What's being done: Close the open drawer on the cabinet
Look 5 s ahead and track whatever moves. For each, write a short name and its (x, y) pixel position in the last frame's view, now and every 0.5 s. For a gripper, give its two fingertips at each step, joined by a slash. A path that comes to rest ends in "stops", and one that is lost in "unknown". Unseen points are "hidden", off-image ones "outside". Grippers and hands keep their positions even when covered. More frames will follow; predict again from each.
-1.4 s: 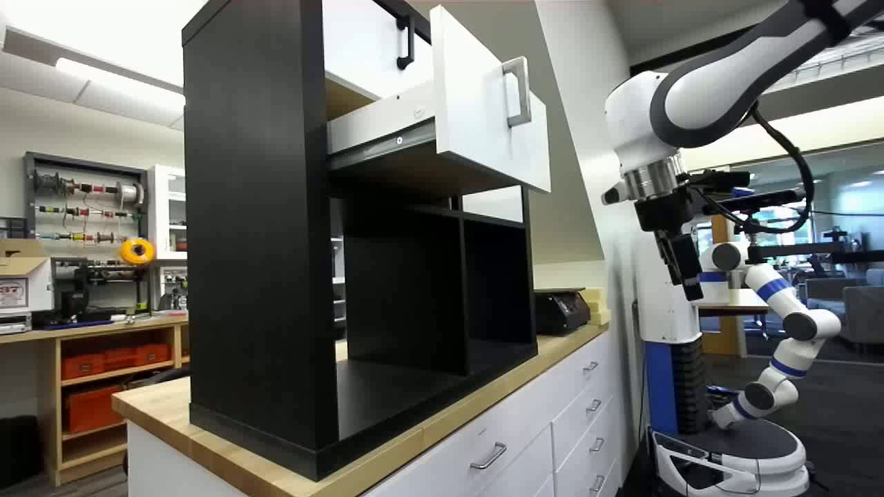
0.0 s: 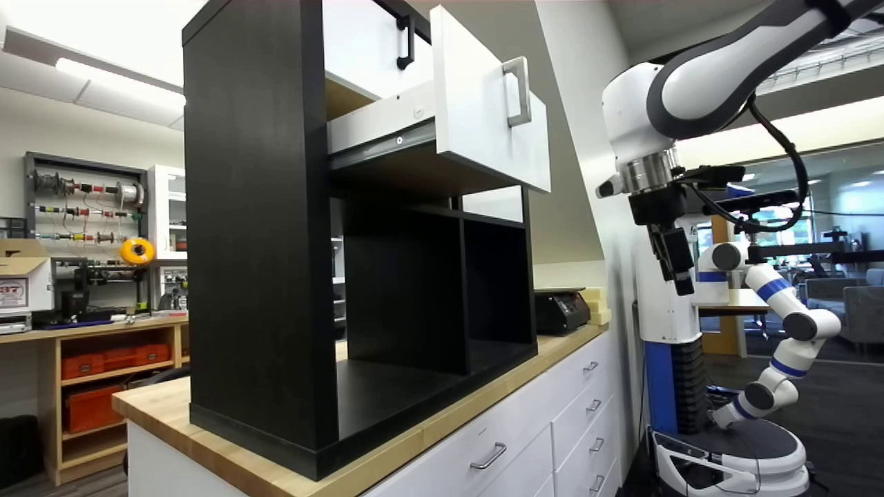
gripper: (671, 279)/(685, 293) (654, 258)/(663, 268) (632, 221)/(636, 226) (615, 186)/(616, 186) (599, 158)/(598, 154) (578, 127)/(571, 118) (559, 101)/(541, 86) (544, 88)/(519, 69) (526, 94)/(512, 85) (516, 99)/(512, 96) (509, 101)/(505, 99)

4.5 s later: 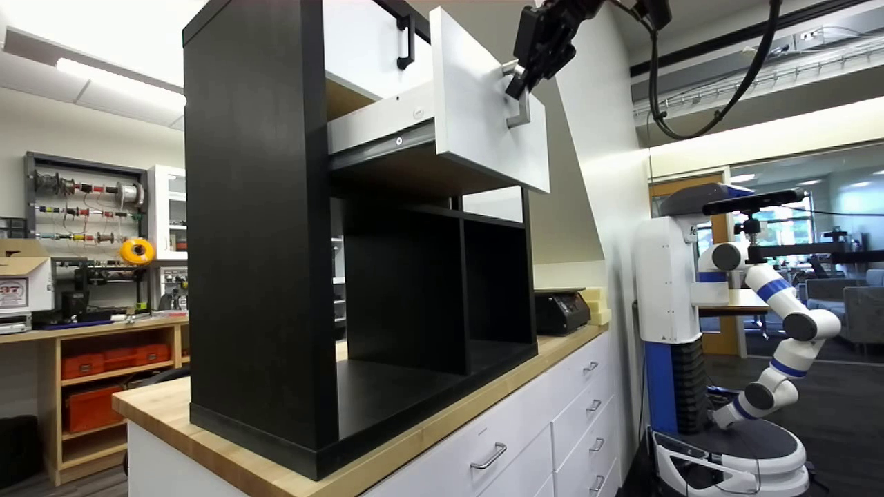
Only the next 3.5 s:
white drawer with silver handle: (452, 124) (446, 126) (432, 130) (416, 134) (402, 138) (394, 140) stops
gripper: (516, 99)/(512, 97) (508, 102)/(504, 99) (483, 110)/(478, 108) (451, 121)/(446, 119) (429, 127)/(424, 126) (416, 133)/(411, 132) (417, 153)/(408, 152) (447, 168)/(428, 168)

